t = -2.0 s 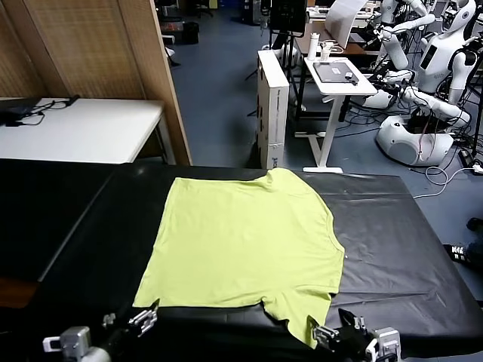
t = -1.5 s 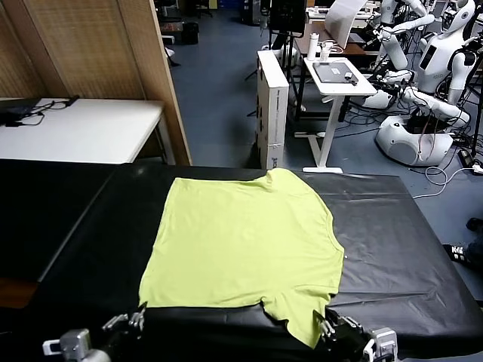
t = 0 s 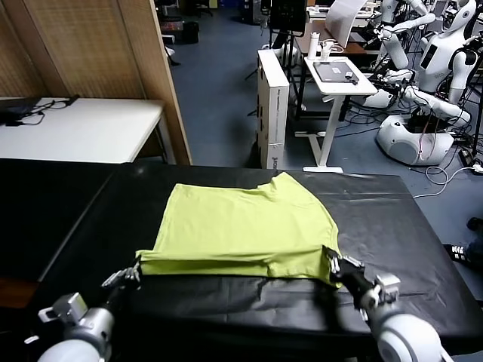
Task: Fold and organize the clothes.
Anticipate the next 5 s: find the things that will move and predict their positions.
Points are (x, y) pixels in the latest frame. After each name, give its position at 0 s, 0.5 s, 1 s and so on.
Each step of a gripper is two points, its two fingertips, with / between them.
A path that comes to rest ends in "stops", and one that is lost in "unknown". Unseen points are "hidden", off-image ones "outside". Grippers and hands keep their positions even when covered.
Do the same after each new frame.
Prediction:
lime green T-shirt: (245, 232) (246, 228) (246, 226) (247, 225) (247, 225) (247, 226) (245, 235) (238, 258) (235, 265) stops
robot's left gripper: (140, 256)/(143, 255) (148, 238)/(151, 238) (150, 230)/(153, 229) (138, 241)/(165, 235) (141, 258)/(168, 252) (155, 261)/(168, 258) (153, 264)/(156, 263) (135, 288)/(138, 288) (121, 295)/(135, 293) (98, 280)/(132, 274) (115, 232)/(144, 228)
robot's right gripper: (321, 225)/(318, 225) (317, 220)/(315, 220) (323, 222)/(310, 225) (345, 244)/(317, 252) (349, 261)/(321, 269) (339, 262)/(329, 265) (340, 281)/(337, 282) (336, 313)/(333, 314) (350, 310)/(319, 322) (350, 236)/(321, 245) (333, 206)/(308, 211)

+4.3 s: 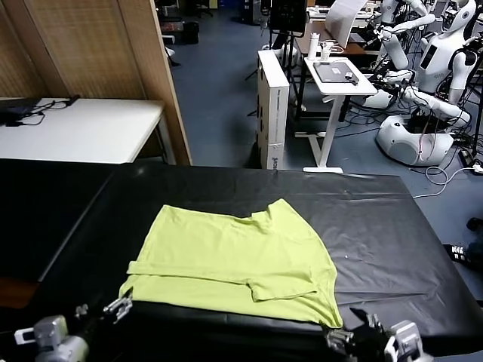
lime green T-shirt: (235, 265) (235, 265) (235, 265) (235, 265) (235, 265) (235, 265) (235, 264) (235, 264) (233, 264) (232, 269) (231, 276)
robot's left gripper: (104, 296)/(137, 289) (107, 250)/(138, 246) (133, 217)/(159, 215) (146, 207)/(170, 205) (151, 202)/(175, 200) (161, 204)/(175, 203) (167, 205)/(169, 205) (164, 202)/(166, 202) (153, 204)/(156, 204) (146, 217)/(149, 217) (138, 237)/(141, 237)
robot's right gripper: (347, 272)/(316, 284) (342, 209)/(316, 215) (324, 206)/(300, 210) (316, 207)/(293, 212) (309, 207)/(287, 213) (305, 209)/(288, 213) (296, 211)/(294, 211) (300, 202)/(298, 202) (308, 204)/(306, 204) (316, 229)/(314, 230) (316, 264)/(314, 265)

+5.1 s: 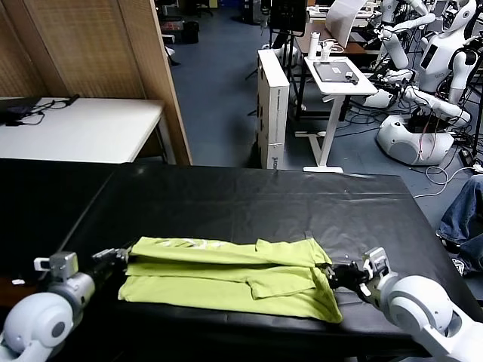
robot's left gripper: (136, 240)/(139, 240) (135, 258)/(138, 258) (131, 267)/(134, 267) (114, 273)/(142, 271) (115, 250)/(144, 245) (126, 248)/(153, 243) (131, 246)/(154, 242) (140, 245)/(143, 244) (133, 239)/(142, 237) (114, 254)/(141, 249) (112, 258)/(136, 253)
robot's right gripper: (316, 267)/(314, 268) (314, 276)/(312, 277) (315, 276)/(313, 277) (333, 254)/(306, 266) (332, 230)/(306, 235) (325, 235)/(300, 239) (317, 240)/(305, 242) (318, 234)/(316, 234) (326, 222)/(306, 225) (343, 222)/(316, 227) (357, 230)/(330, 234)

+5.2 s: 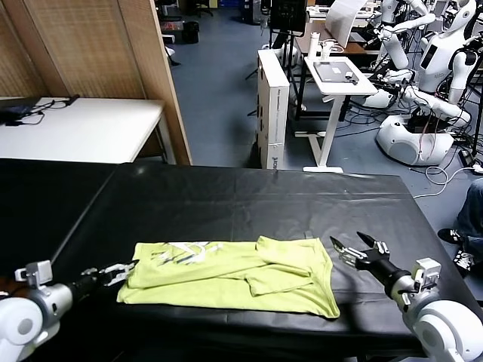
lime green T-shirt: (230, 275) (230, 275) (230, 275) (230, 275) (229, 275) (203, 274) (191, 273) (206, 272) (225, 271) (227, 272) (229, 272)
robot's left gripper: (116, 262)/(141, 258) (120, 270)/(144, 265) (126, 275)/(150, 270) (129, 274)/(151, 269) (140, 270)/(143, 269) (117, 264)/(120, 263) (91, 259)/(94, 258) (168, 248)/(171, 247) (225, 248)/(227, 248) (244, 254)/(247, 254) (258, 258)/(261, 258)
robot's right gripper: (359, 231)/(331, 235) (360, 232)/(332, 236) (358, 232)/(330, 236) (356, 233)/(328, 238) (355, 233)/(327, 238) (352, 230)/(325, 234) (354, 232)/(326, 236) (372, 247)/(343, 250) (373, 251)/(343, 254) (369, 254)/(340, 258) (371, 253)/(341, 257)

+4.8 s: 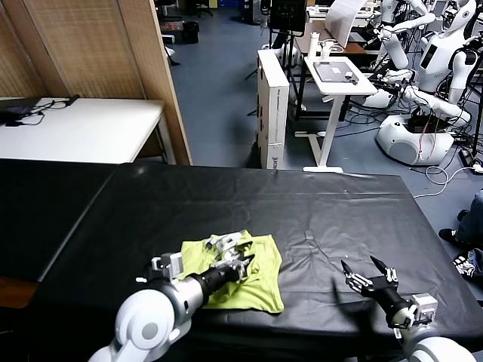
robot's left gripper: (253, 255)/(256, 255) (262, 260)/(269, 260) (236, 248)/(262, 247) (170, 245)/(196, 241) (155, 246)/(182, 242) (154, 247)/(181, 243) (154, 249)/(181, 244) (154, 248)/(181, 244) (153, 249)/(180, 244) (148, 255)/(176, 250) (150, 251)/(177, 246)
robot's right gripper: (371, 254)/(341, 257) (360, 249)/(331, 256) (314, 247)/(289, 267) (256, 248)/(237, 277) (246, 251)/(233, 273) (246, 261)/(244, 264) (259, 270)/(257, 272) (268, 284)/(263, 294) (291, 255)/(269, 281) (273, 238)/(251, 259) (302, 227)/(277, 243)

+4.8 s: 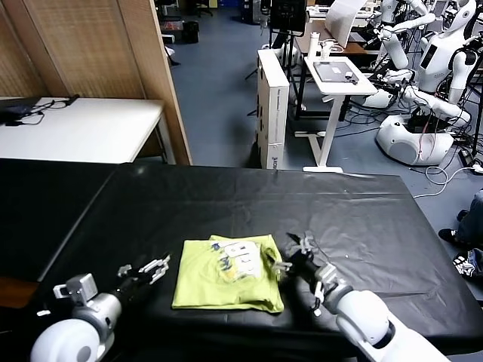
lime green T-shirt: (229, 273) (229, 273) (229, 273) (229, 273) (229, 273) (228, 273) (193, 266) (127, 251) (134, 253) (176, 263) (188, 265)
robot's left gripper: (147, 255)/(174, 250) (156, 247)/(182, 244) (167, 254)/(192, 249) (172, 263)/(195, 256) (175, 266)/(198, 258) (188, 262)/(194, 259) (167, 246)/(169, 245) (96, 224)/(100, 223) (143, 222)/(146, 222) (227, 253)/(239, 252) (201, 246)/(228, 246)
robot's right gripper: (288, 231)/(265, 249) (314, 227)/(288, 243) (321, 221)/(294, 236) (322, 221)/(295, 236) (320, 221)/(294, 236) (319, 221)/(293, 236) (322, 222)/(296, 236) (322, 227)/(296, 240) (320, 235)/(294, 249) (314, 239)/(288, 252) (279, 251)/(253, 259)

